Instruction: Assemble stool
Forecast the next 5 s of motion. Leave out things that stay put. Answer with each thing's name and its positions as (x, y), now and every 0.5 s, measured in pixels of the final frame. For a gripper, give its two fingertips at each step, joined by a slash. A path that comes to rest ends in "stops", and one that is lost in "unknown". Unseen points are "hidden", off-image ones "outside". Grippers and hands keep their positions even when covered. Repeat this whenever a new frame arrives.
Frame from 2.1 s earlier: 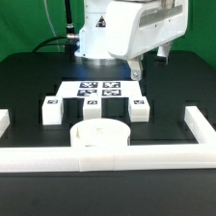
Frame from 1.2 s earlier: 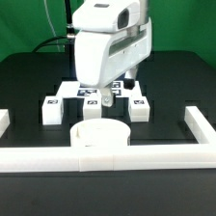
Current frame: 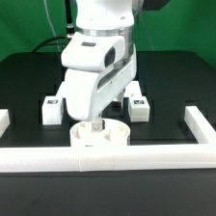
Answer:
round white stool seat: (100, 136) (98, 136) (96, 136) (94, 137) (112, 136) (146, 136) (168, 136) (171, 136) stops
gripper: (100, 127)/(115, 111) (97, 135)/(111, 118) (101, 130)/(107, 122) (104, 126)/(105, 125) (110, 125)/(110, 124) (151, 124)/(152, 123) (176, 125)/(177, 124) (174, 128)/(179, 120) (166, 115)/(178, 100) (133, 110)/(148, 97) (131, 110)/(152, 98)

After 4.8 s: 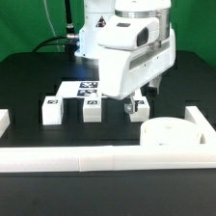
gripper: (133, 111)/(150, 98) (124, 110)/(152, 101) (125, 108)/(158, 102) (124, 109)/(158, 106) (123, 103)/(158, 101) (124, 100)/(158, 98) (123, 100)/(155, 99) (120, 103)/(151, 102) (129, 106)/(145, 106) (134, 92)/(151, 90) (136, 89)/(153, 88)

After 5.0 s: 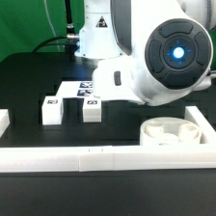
white tagged stool leg: hidden (153, 74) (158, 77) (162, 78) (167, 79) (168, 90) (167, 96) (172, 101) (172, 106) (169, 111) (169, 113)
gripper: (136, 89)/(153, 88) (142, 78)/(159, 76) (148, 79)/(166, 77) (149, 77)/(169, 75) (154, 81)/(174, 79) (155, 86)/(176, 84) (153, 97)/(174, 95) (159, 100)/(179, 98) (159, 107)/(179, 104) (156, 111)/(176, 109) (155, 115)/(175, 112)

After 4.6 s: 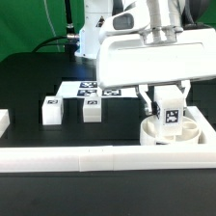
round white stool seat: (170, 134) (170, 134) (170, 135) (170, 135) (170, 135) (170, 135) (170, 135) (159, 134) (163, 134) (170, 134) (171, 136)
white tagged stool leg: (168, 112) (169, 113) (169, 113) (169, 113) (169, 113) (169, 113) (170, 112) (170, 111) (175, 110) (185, 111) (193, 112)
gripper: (156, 112)/(176, 110) (155, 115)/(175, 112) (146, 109)/(185, 105) (145, 103)/(185, 99) (148, 107)/(187, 102) (151, 105)/(189, 97) (155, 106)/(186, 99) (161, 105)/(181, 101) (163, 102)/(185, 100) (171, 101)/(191, 101) (180, 101)/(196, 104)

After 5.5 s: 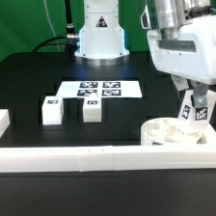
gripper: (186, 101)/(197, 105) (183, 92)/(211, 94) (180, 95)/outside (188, 94)/outside (191, 96)/outside (191, 98)/outside (198, 98)/(212, 88) (201, 98)/(200, 89) (205, 106)/(189, 95) (200, 107)/(191, 100) (197, 106)/(192, 100)

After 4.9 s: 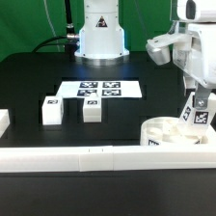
white tagged stool leg: (197, 115) (196, 117) (196, 117) (196, 118) (193, 118) (189, 117) (187, 115) stops
gripper: (198, 106)/(192, 100) (191, 107)/(196, 101) (188, 107)/(202, 103) (186, 106)/(207, 104) (183, 105)/(206, 105) (181, 105)/(203, 106) (185, 102)/(201, 105) (190, 102)/(198, 106) (186, 92)/(202, 98) (179, 90)/(208, 92) (177, 89)/outside

